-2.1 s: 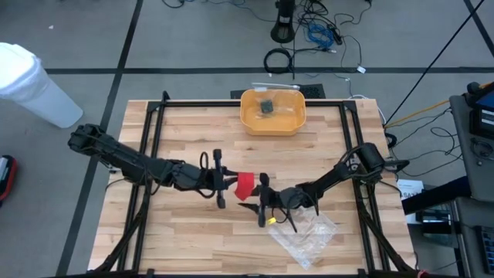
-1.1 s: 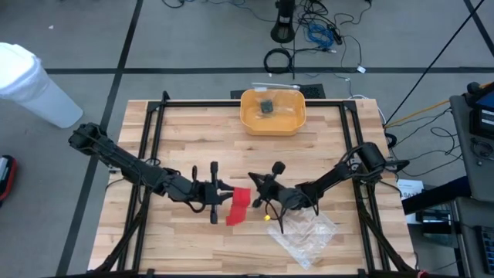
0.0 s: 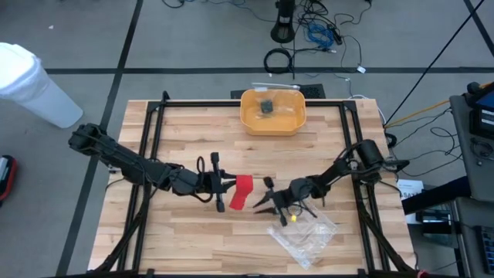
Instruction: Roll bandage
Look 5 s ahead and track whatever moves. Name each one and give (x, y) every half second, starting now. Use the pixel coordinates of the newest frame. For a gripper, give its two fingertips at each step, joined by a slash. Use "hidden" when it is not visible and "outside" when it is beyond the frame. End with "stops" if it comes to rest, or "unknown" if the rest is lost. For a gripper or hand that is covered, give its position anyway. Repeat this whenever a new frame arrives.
red bandage roll: (242, 191) (244, 186) (247, 182) (250, 180) (251, 183) (250, 188) (251, 186) (250, 186) (250, 189) (250, 187) (251, 184)
robot's left gripper: (245, 178)/(245, 178) (246, 177)/(246, 177) (248, 172)/(248, 173) (251, 170)/(251, 170) (251, 179)/(251, 179) (251, 192)/(251, 192) (250, 189)/(250, 190) (251, 182)/(251, 183) (251, 181)/(251, 181) (252, 179)/(252, 179) (252, 175)/(252, 175)
robot's right gripper: (255, 212)/(254, 207) (249, 193)/(249, 191) (244, 200)/(245, 186) (238, 190)/(238, 189) (248, 176)/(248, 176) (254, 166)/(254, 166) (253, 170)/(253, 170) (248, 189)/(248, 189) (244, 194)/(244, 193) (248, 204)/(246, 197) (258, 197)/(260, 189)

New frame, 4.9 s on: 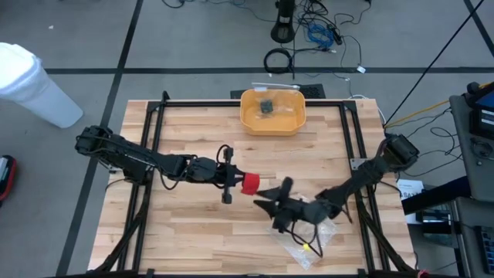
red bandage roll: (250, 184) (252, 183) (252, 175) (252, 177) (252, 178) (253, 181) (267, 175) (271, 174) stops
robot's left gripper: (252, 176)/(252, 176) (252, 176)/(252, 177) (252, 171)/(253, 172) (252, 171)/(252, 173) (252, 172)/(252, 175) (250, 168)/(250, 179) (236, 159)/(237, 170) stops
robot's right gripper: (253, 202)/(254, 195) (264, 193)/(268, 184) (261, 187)/(263, 178) (253, 186)/(254, 177) (251, 182)/(251, 181) (252, 186)/(252, 186) (268, 171)/(268, 171) (271, 175)/(271, 175) (276, 175)/(276, 173) (274, 180)/(272, 171) (281, 185)/(280, 174)

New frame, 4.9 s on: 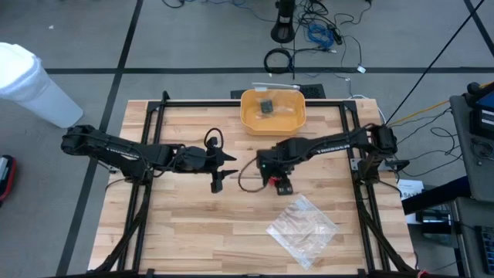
clear plastic zip bag: (303, 231) (303, 231) (303, 231) (303, 231) (303, 231) (302, 231) (300, 232) (294, 227) (287, 215) (284, 210) (283, 210)
robot's left gripper: (237, 159)/(238, 170) (238, 159)/(239, 171) (238, 168)/(239, 179) (236, 179)/(236, 191) (239, 184)/(239, 196) (244, 179)/(245, 190) (244, 178)/(244, 189) (246, 184)/(245, 196) (249, 197)/(246, 208) (248, 201)/(245, 213) (249, 201)/(246, 213)
robot's right gripper: (275, 184)/(274, 173) (290, 207)/(288, 197) (284, 215)/(284, 207) (284, 206)/(288, 198) (294, 204)/(299, 198) (308, 203)/(314, 199) (307, 208)/(309, 206) (295, 205)/(295, 205) (280, 198)/(280, 198) (279, 200)/(279, 200) (274, 203)/(274, 203)

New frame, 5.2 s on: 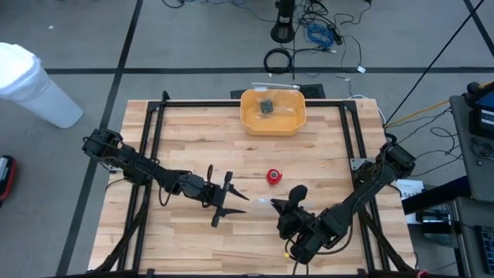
clear plastic zip bag: (283, 209) (280, 204) (277, 200) (276, 202) (276, 203) (275, 202) (275, 196) (272, 197) (269, 198) (270, 208) (271, 206)
robot's left gripper: (249, 201)/(246, 213) (254, 197)/(250, 209) (254, 194)/(251, 205) (256, 195)/(254, 203) (255, 197)/(255, 198) (255, 194)/(255, 194) (254, 193)/(254, 193) (253, 193)/(253, 193) (255, 188)/(255, 188) (254, 185)/(254, 189) (253, 182)/(253, 192)
robot's right gripper: (272, 201)/(272, 201) (267, 200)/(267, 200) (259, 199)/(259, 199) (258, 197)/(258, 197) (257, 197)/(257, 197) (260, 207)/(260, 205) (259, 198)/(258, 195) (263, 192)/(262, 190) (263, 194)/(263, 194) stops

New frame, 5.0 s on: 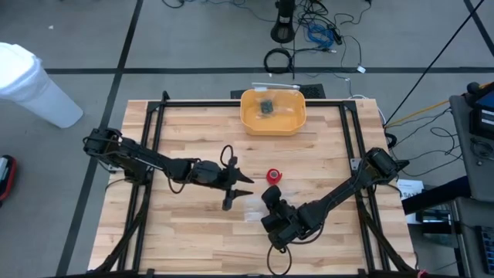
clear plastic zip bag: (271, 206) (267, 203) (263, 198) (262, 197) (260, 185) (258, 178) (256, 168) (255, 168) (260, 166) (259, 169) (258, 171)
robot's left gripper: (253, 182)/(253, 192) (256, 182)/(256, 192) (256, 182)/(256, 191) (254, 188)/(254, 188) (251, 177)/(251, 177) (243, 176)/(243, 176) (241, 171)/(241, 171) (245, 175)/(245, 175) (247, 175)/(247, 175) (245, 163)/(245, 163) (245, 167)/(245, 167)
robot's right gripper: (263, 197)/(263, 197) (258, 193)/(258, 193) (255, 189)/(255, 189) (254, 189)/(254, 189) (254, 198)/(254, 198) (250, 189)/(250, 189) (251, 194)/(251, 186) (253, 183)/(253, 177) (264, 174)/(264, 174) (261, 187)/(261, 187) (255, 185)/(255, 181)

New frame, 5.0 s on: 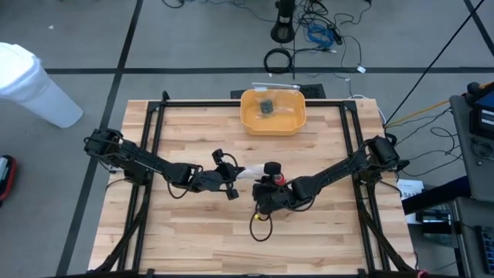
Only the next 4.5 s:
red bandage roll: (278, 181) (278, 181) (278, 181) (278, 181) hidden hidden hidden hidden (252, 171) (254, 169)
clear plastic zip bag: (258, 171) (258, 171) (258, 171) (258, 170) (256, 169) (254, 167) (252, 166) (251, 166) (251, 166) (250, 162)
robot's right gripper: (255, 185)/(255, 181) (260, 193)/(261, 186) (294, 177)/(297, 172) (286, 192)/(289, 186) (274, 180)/(278, 174) (278, 178)/(281, 172) (282, 180)/(285, 174) (281, 184)/(283, 180) (260, 179)/(260, 179) (255, 163)/(255, 163)

